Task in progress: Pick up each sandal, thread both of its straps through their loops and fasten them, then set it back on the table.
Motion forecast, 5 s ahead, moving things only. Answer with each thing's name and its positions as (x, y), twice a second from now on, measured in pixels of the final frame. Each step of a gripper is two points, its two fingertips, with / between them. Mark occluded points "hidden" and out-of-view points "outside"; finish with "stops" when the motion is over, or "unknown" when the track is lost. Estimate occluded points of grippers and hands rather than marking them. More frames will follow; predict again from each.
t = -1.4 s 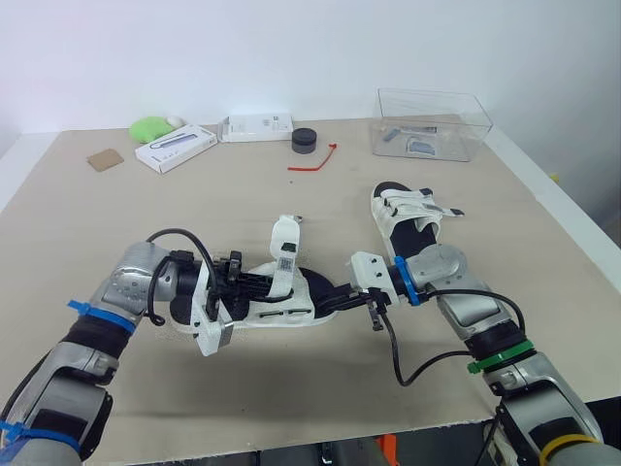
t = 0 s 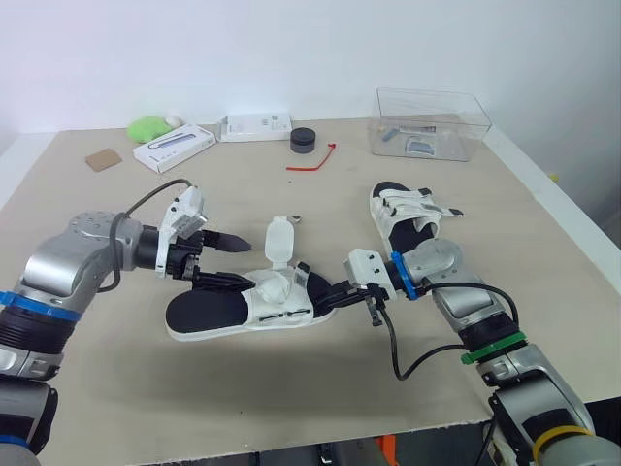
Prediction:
left gripper: (251, 247)/(256, 284) (268, 240)/(270, 281) (285, 233)/(284, 278) (304, 243)/(294, 289) (314, 247)/(296, 294) (316, 268)/(309, 275) (309, 284)/(302, 290) (302, 301)/(296, 306) (282, 279)/(275, 312) (250, 277)/(244, 320) (231, 306)/(230, 338)

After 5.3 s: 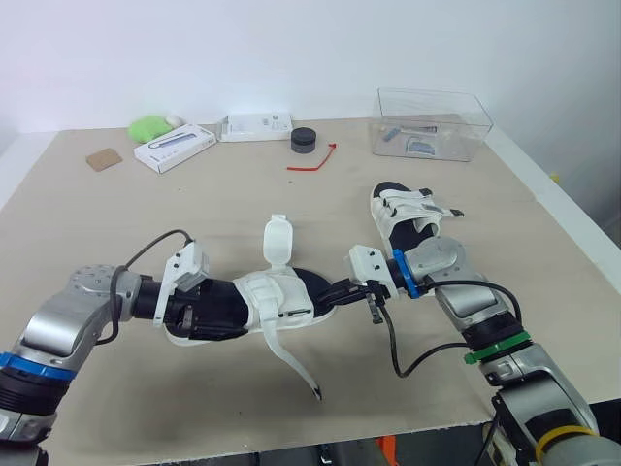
white and black strap sandal: (254, 302) (267, 291) (278, 281) stops
left gripper: (246, 306)/(248, 331) (259, 291)/(265, 324) (270, 279)/(278, 318) (271, 280)/(282, 322) (272, 282)/(285, 326) (272, 282)/(284, 325) (268, 282)/(278, 323) (275, 298)/(284, 340) (281, 315)/(290, 358) (289, 327)/(296, 359) (297, 331)/(302, 338)
right gripper: (316, 298)/(319, 303) (317, 292)/(320, 298) (318, 286)/(322, 292) (321, 279)/(324, 285) (324, 272)/(327, 278) (324, 280)/(327, 284) (323, 282)/(326, 288) (323, 280)/(326, 286) stops

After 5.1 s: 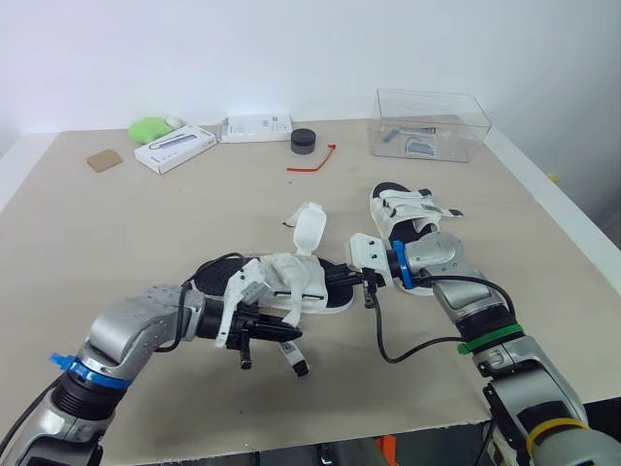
left gripper: (299, 332)/(303, 334) (290, 274)/(292, 276) (284, 252)/(286, 254) (286, 246)/(288, 248) (290, 235)/(293, 237) (276, 254)/(278, 275) (262, 274)/(263, 300) (255, 289)/(256, 307) (252, 295)/(254, 298) (272, 270)/(274, 273) (288, 264)/(290, 266)

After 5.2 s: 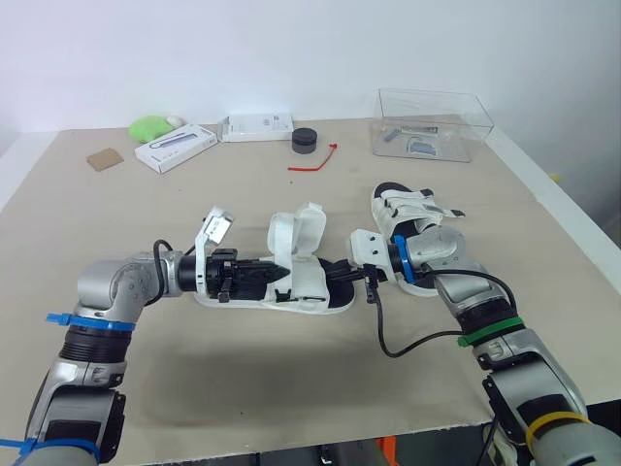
white and black strap sandal: (278, 276) (278, 276) (278, 276) (278, 276) (277, 277) (277, 278) (277, 279) (277, 280) (276, 282) (276, 285) (276, 288)
left gripper: (288, 270)/(290, 272) (293, 276)/(295, 278) (294, 288)/(296, 290) (297, 269)/(300, 271) (291, 255)/(293, 263) (276, 254)/(276, 271) (273, 273)/(275, 297) (279, 307)/(287, 337) (282, 333)/(289, 355) (283, 353)/(286, 359) (267, 368)/(263, 391)

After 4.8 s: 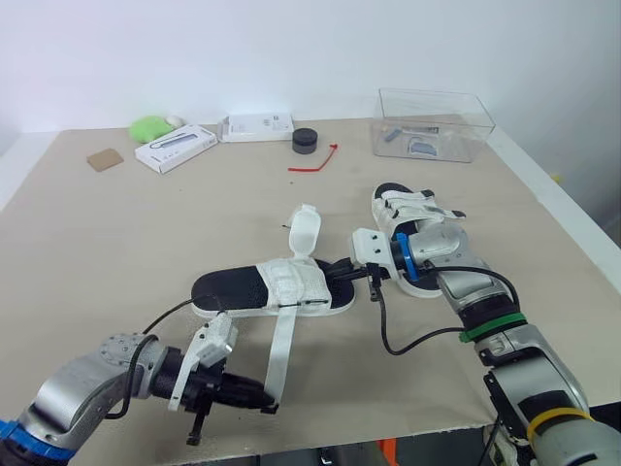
left gripper: (274, 398)/(275, 403) (257, 324)/(246, 373) (275, 285)/(251, 338) (306, 326)/(276, 359) (302, 342)/(291, 354) (306, 324)/(304, 327) (297, 267)/(295, 270) (285, 242)/(286, 248) (273, 238)/(279, 250) (282, 245)/(287, 252) (288, 252)/(290, 254)

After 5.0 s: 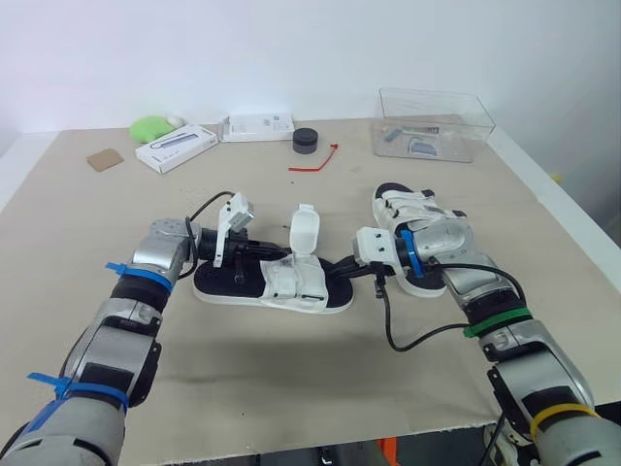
left gripper: (288, 252)/(290, 254) (285, 252)/(287, 254) (278, 216)/(280, 217) (310, 225)/(316, 226) (322, 211)/(337, 205) (328, 201)/(340, 196) (333, 195)/(337, 195) (315, 241)/(310, 246) (294, 288)/(285, 301) (276, 316)/(271, 343) (258, 344)/(258, 385)

